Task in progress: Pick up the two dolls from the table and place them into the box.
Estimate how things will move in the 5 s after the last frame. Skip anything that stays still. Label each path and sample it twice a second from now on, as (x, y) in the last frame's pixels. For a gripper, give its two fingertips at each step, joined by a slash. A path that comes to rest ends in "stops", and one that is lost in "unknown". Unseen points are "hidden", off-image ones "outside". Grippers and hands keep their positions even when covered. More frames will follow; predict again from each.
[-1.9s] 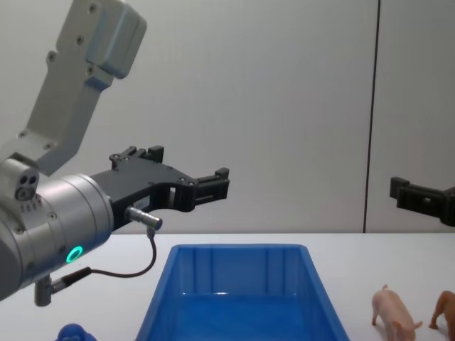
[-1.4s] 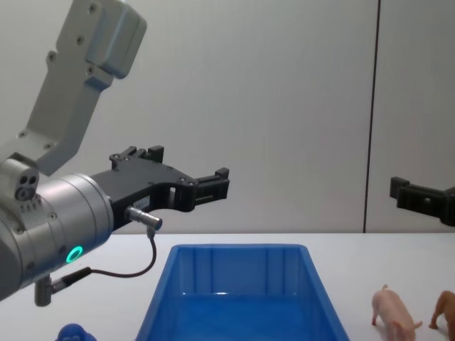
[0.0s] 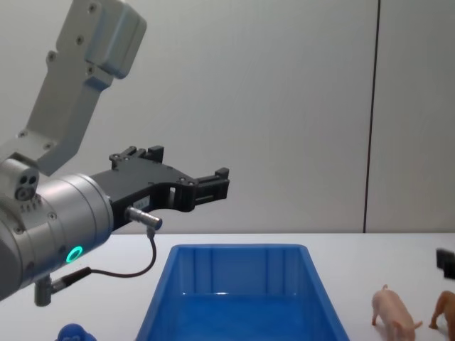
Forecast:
brown toy lion: (450, 318) (450, 318) (449, 311) (441, 275) (413, 237) (336, 255) (262, 324) (230, 337) stops
robot's right gripper: (439, 261)/outside (443, 307)/outside (453, 327)/outside (448, 296)/outside (405, 237)/(431, 230) (333, 208)/(357, 201) (281, 217)/(323, 205) (306, 226)/(359, 211) (358, 246)/(415, 231) (389, 295)/(448, 279) (386, 336)/(445, 318)

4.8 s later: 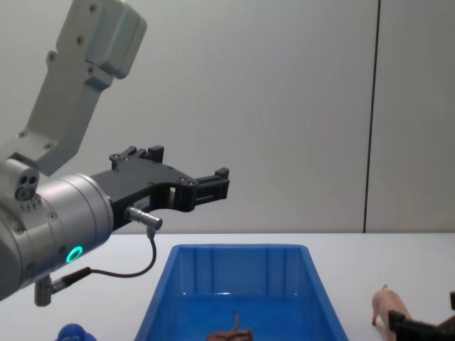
brown toy lion: (230, 337) (230, 337) (230, 337) (230, 337) (230, 337) (230, 337) (191, 337) stops
pink toy pig: (394, 315) (394, 315) (391, 312) (377, 288) (356, 230) (304, 250) (247, 308) stops
robot's left gripper: (160, 156)/(220, 178) (160, 156)/(220, 178) (160, 156)/(220, 178) (160, 156)/(220, 178) (160, 156)/(220, 178) (160, 156)/(220, 178) (160, 156)/(220, 178) (160, 156)/(220, 178) (156, 161)/(217, 182) (115, 195)/(177, 211) (62, 248)/(127, 263)
robot's right gripper: (390, 323)/(450, 305) outside/(429, 326) (383, 338)/(408, 329) (391, 311)/(407, 305) (369, 244)/(385, 238) (306, 216)/(328, 209) (284, 223)/(331, 211) (335, 231)/(393, 219) (376, 236)/(438, 225) (388, 238)/(452, 227) (392, 238)/outside

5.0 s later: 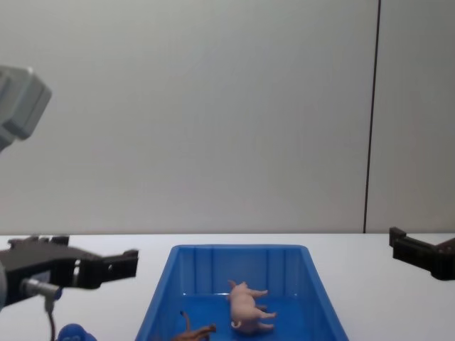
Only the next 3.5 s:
round blue toy figure: (75, 337) (75, 337) (75, 337) (81, 323) (97, 286) (129, 234) (197, 203) hidden
robot's left gripper: (62, 248)/(127, 263) (42, 295)/(106, 310) (51, 324)/(99, 338) (65, 331)/(84, 337) (79, 293)/(92, 298) (125, 218)/(134, 222) (195, 163)/(213, 170) (245, 133)/(290, 149)

